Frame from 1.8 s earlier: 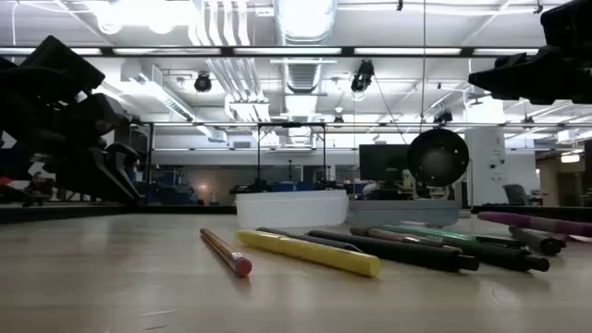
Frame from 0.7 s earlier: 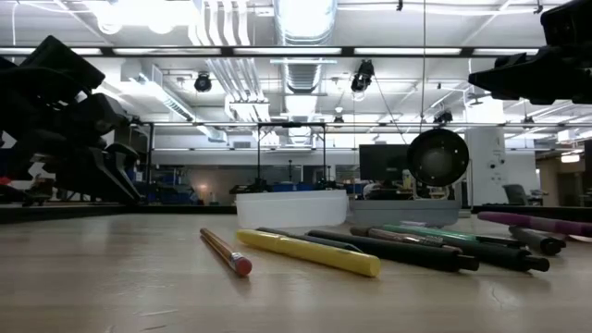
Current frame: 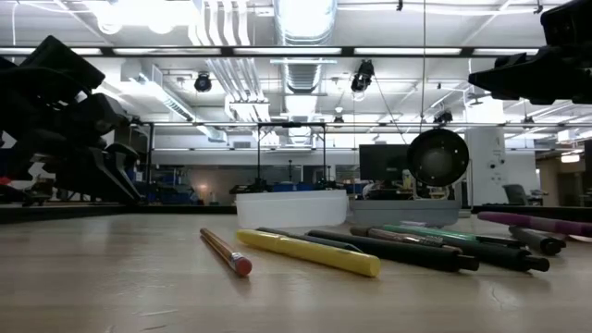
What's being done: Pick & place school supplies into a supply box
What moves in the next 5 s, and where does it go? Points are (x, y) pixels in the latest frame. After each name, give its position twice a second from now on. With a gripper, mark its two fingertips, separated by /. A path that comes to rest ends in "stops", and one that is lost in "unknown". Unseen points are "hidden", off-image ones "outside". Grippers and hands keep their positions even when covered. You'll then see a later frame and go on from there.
robot's right gripper: (474, 80)/(469, 80) (474, 80)/(469, 80) (474, 80)/(469, 80) (471, 46)/(466, 49) outside/(480, 0) outside outside outside (437, 102)/(436, 106) (472, 148)/(472, 151) (491, 179)/(491, 181)

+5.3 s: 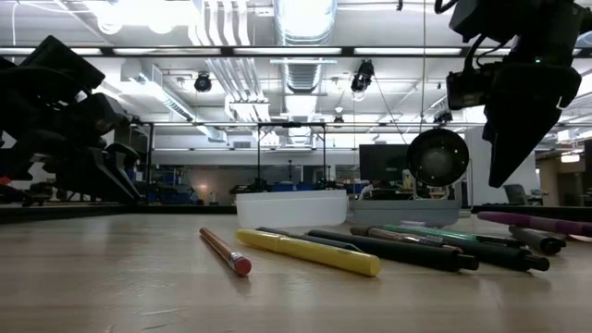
purple-handled scissors: (548, 226) (539, 226) (532, 226) (534, 225) (547, 223) (535, 192) (453, 139) (356, 117) (325, 119) (294, 121) (276, 123)
dark gray pen: (536, 240) (531, 240) (529, 240) (534, 240) (550, 240) stops
white supply box with gray lid: (347, 209) (347, 209) (347, 209) (347, 209) (347, 209) (347, 209) (347, 209) (344, 209) (336, 209) (329, 209) (326, 209)
robot's right gripper: (495, 184)/(494, 187) (508, 213)/(504, 213) (499, 219)/(497, 218) (488, 214)/(486, 215) (501, 243)/(499, 241) (494, 203)/(494, 203) (381, 109)/(381, 109) (288, 86)/(289, 87) (250, 89)/(250, 90) (248, 72)/(248, 73) (246, 78)/(246, 78)

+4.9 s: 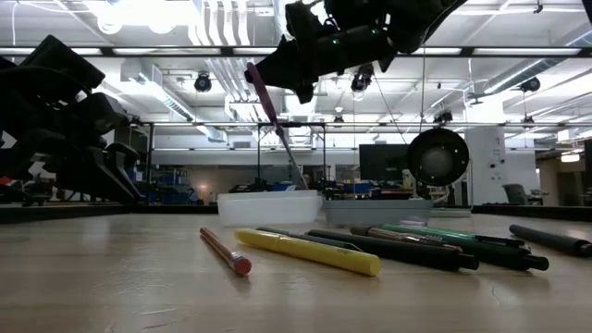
purple-handled scissors: (276, 123) (278, 123) (278, 127) (288, 139) (292, 146) (294, 153) (290, 174) (294, 189) (301, 191) (303, 196) (305, 200)
white supply box with gray lid: (325, 209) (330, 209) (330, 209) (330, 209) (330, 209) (331, 209) (337, 209) (350, 208) (361, 209) stops
robot's right gripper: (246, 76)/(246, 77) (246, 76)/(246, 76) (250, 83)/(250, 83) (258, 101)/(259, 103) (269, 119)/(270, 120) (269, 124)/(270, 125) (261, 153)/(262, 154) (260, 175)/(261, 176) (264, 171)/(266, 171) (272, 174)/(273, 174) (271, 176)/(272, 176)

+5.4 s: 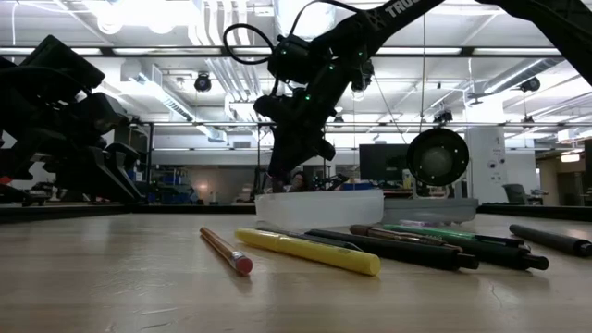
robot's right gripper: (270, 176)/(274, 177) (273, 178)/(278, 180) (275, 191)/(277, 192) (277, 199)/(279, 199) (284, 194)/(287, 193) (279, 180)/(283, 180) (281, 148)/(284, 149) (290, 124)/(293, 126) (295, 113)/(300, 117) (299, 96)/(307, 102) (365, 104)/(375, 108)

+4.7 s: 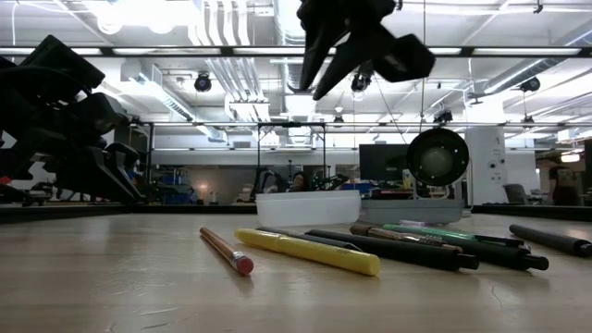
robot's right gripper: (306, 90)/(315, 96) (391, 106)/(403, 109) (470, 113)/(483, 113) (537, 132)/(553, 129) (539, 148)/(554, 146) (535, 185)/(550, 185) (516, 199)/(531, 199) (509, 213)/(523, 213) (528, 228)/(542, 228) (528, 244)/(543, 245) (532, 245)/(538, 246)

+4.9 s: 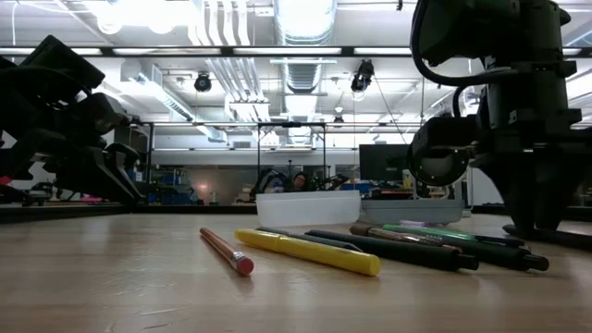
dark gray pen: (555, 238) (513, 226) (380, 183) (332, 168) (328, 168) (327, 168) hidden hidden hidden hidden hidden
robot's right gripper: (529, 245)/(541, 246) (468, 220)/(470, 221) (351, 171)/(352, 171) (321, 160)/(321, 161) (315, 156)/(315, 156) (316, 157)/(317, 157) (313, 154)/(319, 160) (310, 150)/(314, 155) (293, 121)/(298, 129) (281, 79)/(287, 90) (278, 39)/(285, 53)

